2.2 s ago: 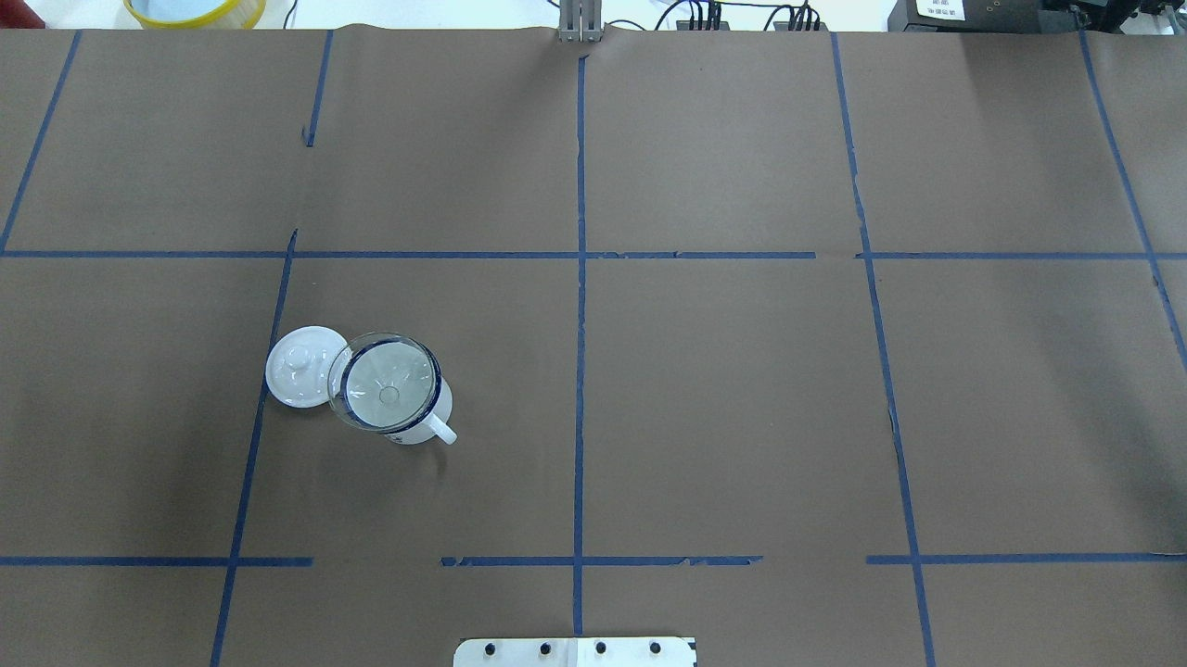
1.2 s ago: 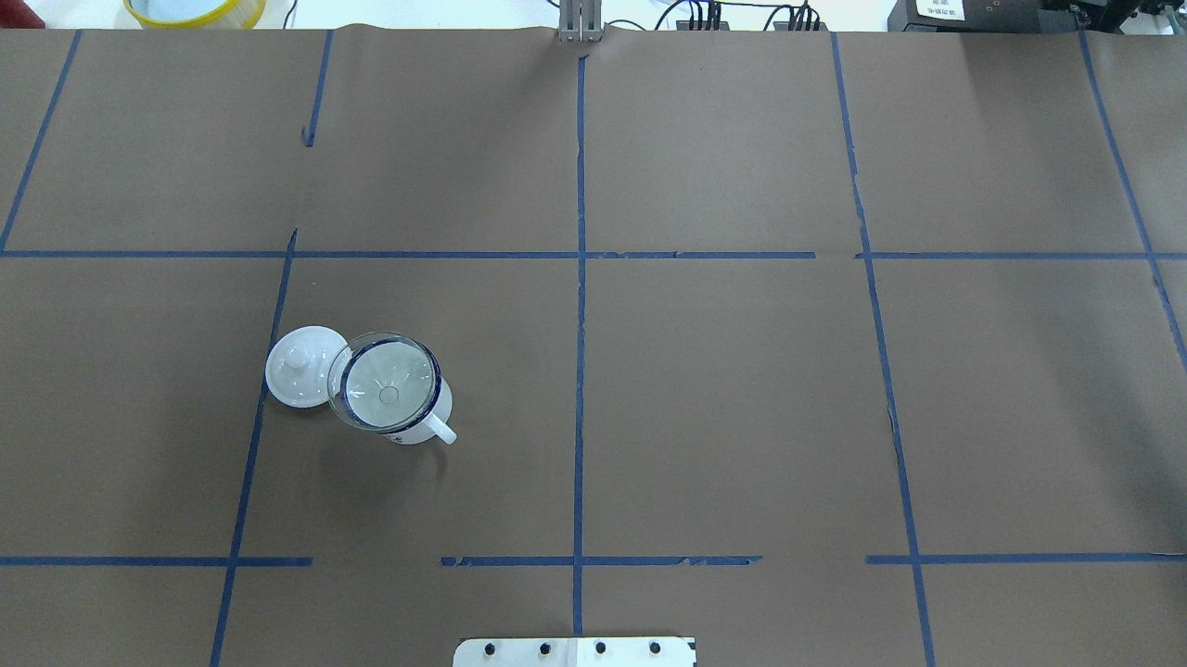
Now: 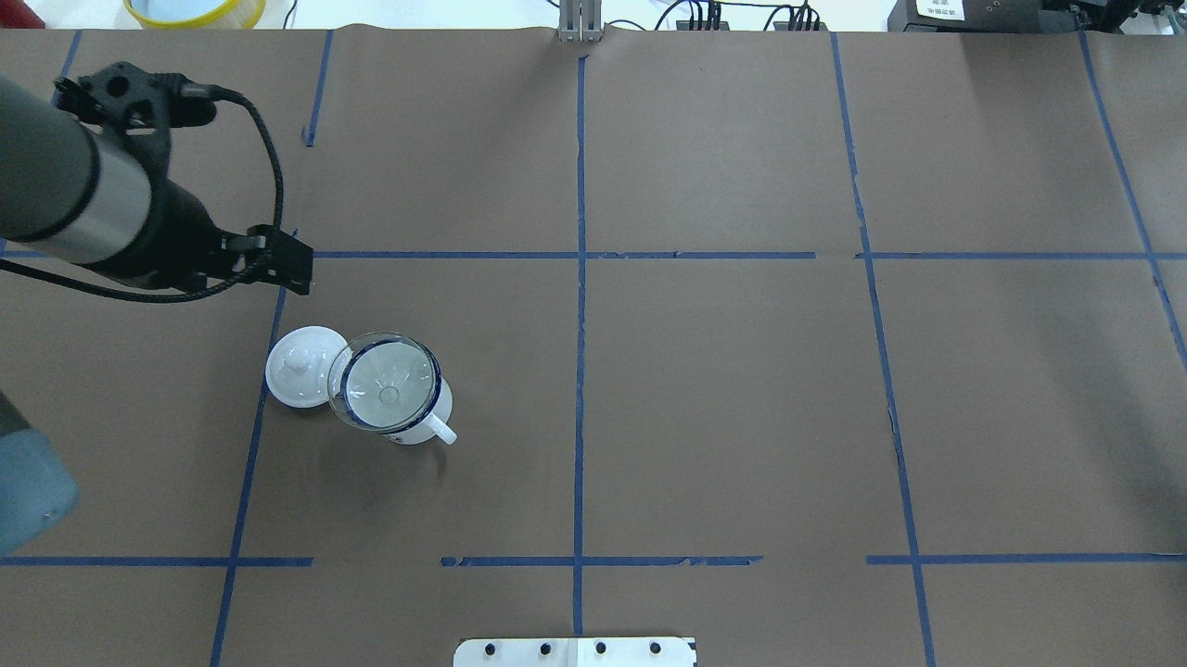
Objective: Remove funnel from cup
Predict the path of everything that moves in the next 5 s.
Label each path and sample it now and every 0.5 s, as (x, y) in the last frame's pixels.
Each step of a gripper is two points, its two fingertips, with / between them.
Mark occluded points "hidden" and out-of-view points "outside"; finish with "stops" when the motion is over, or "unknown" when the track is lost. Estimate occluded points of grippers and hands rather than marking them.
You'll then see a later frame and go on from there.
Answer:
clear funnel: (384, 384) (384, 384) (384, 384) (384, 384) (342, 324) (289, 248) (236, 172) (263, 102) (326, 121) (352, 175) (351, 180)
robot's left gripper: (209, 285)/(302, 284) (343, 342)/(428, 345) (383, 358)/(460, 361) (399, 360)/(451, 362) (426, 361)/(430, 361) (366, 293)/(370, 293) (279, 138)/(283, 136) (272, 25)/(274, 21) (321, 73)/(321, 69) (354, 141)/(354, 138) (351, 145)/(351, 142)

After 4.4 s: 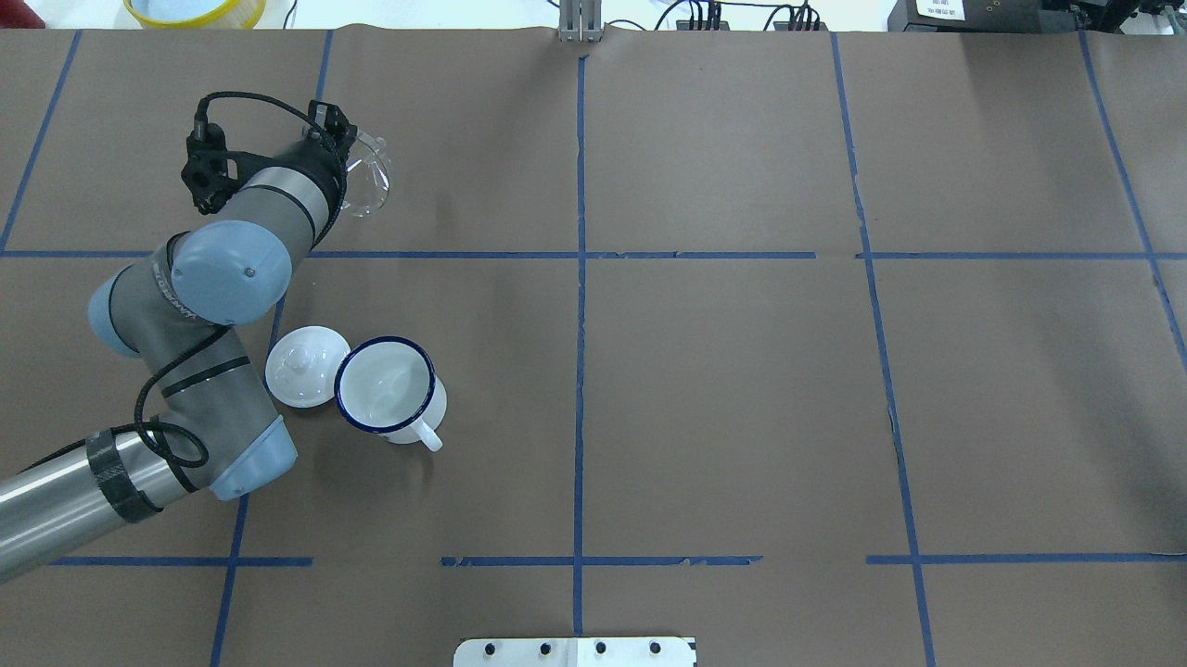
robot's left gripper: (348, 133)/(348, 129) (354, 147)/(354, 144) (344, 142)/(344, 139) (337, 172)/(347, 123) (338, 207)/(370, 152) (295, 260)/(354, 221) (245, 314)/(314, 295) (252, 341)/(321, 325) (268, 363)/(331, 350) (276, 366)/(331, 356) (278, 361)/(329, 354)

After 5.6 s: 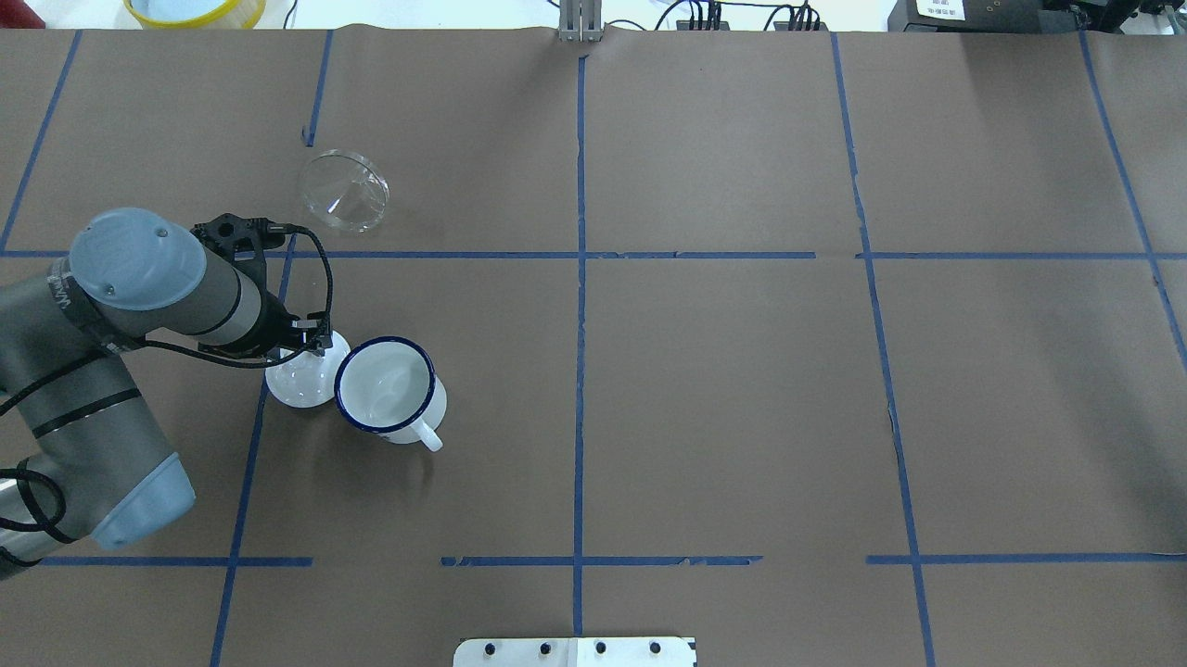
white lid with knob: (306, 367) (302, 359) (268, 292) (299, 299) (363, 346) (380, 373) stops
robot's left gripper: (278, 354)/(322, 350) (282, 346)/(309, 343) (239, 272)/(269, 270) (259, 256)/(292, 252) (340, 329)/(371, 321) (360, 361)/(391, 353) (357, 362)/(387, 354) (355, 362)/(386, 354) (351, 364)/(382, 356) (348, 366)/(388, 355) (324, 363)/(406, 341)

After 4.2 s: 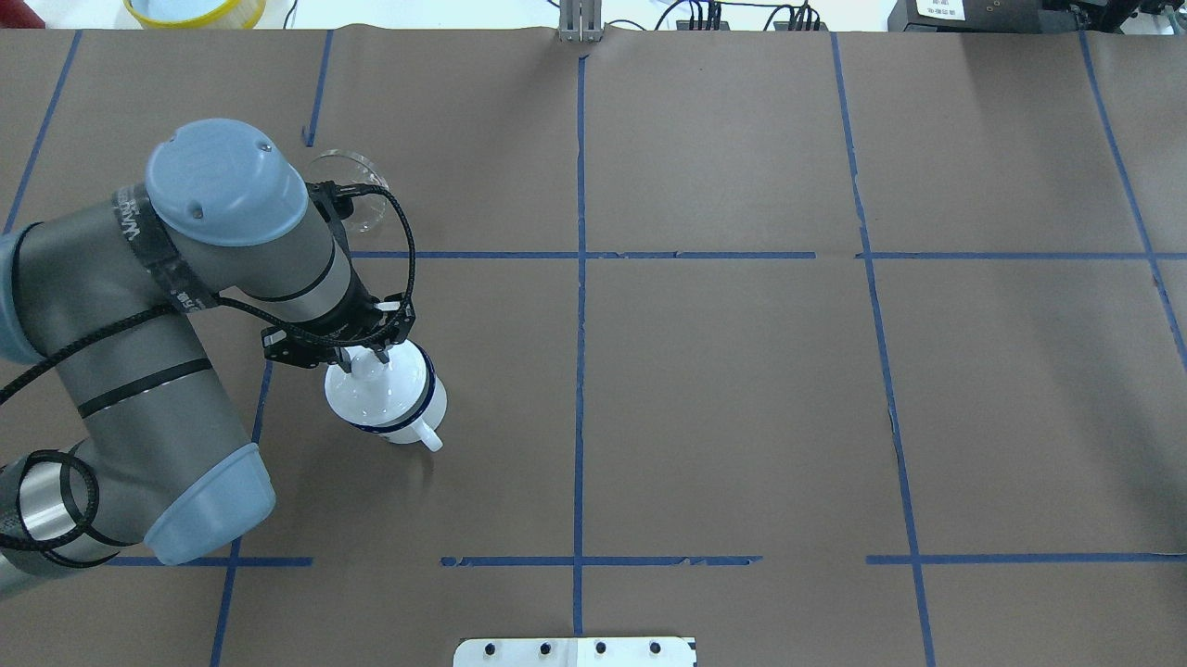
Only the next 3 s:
robot's left gripper: (351, 364)/(382, 356) (332, 369)/(404, 350) (302, 328)/(387, 308) (185, 190)/(273, 189) outside/(24, 130) outside outside

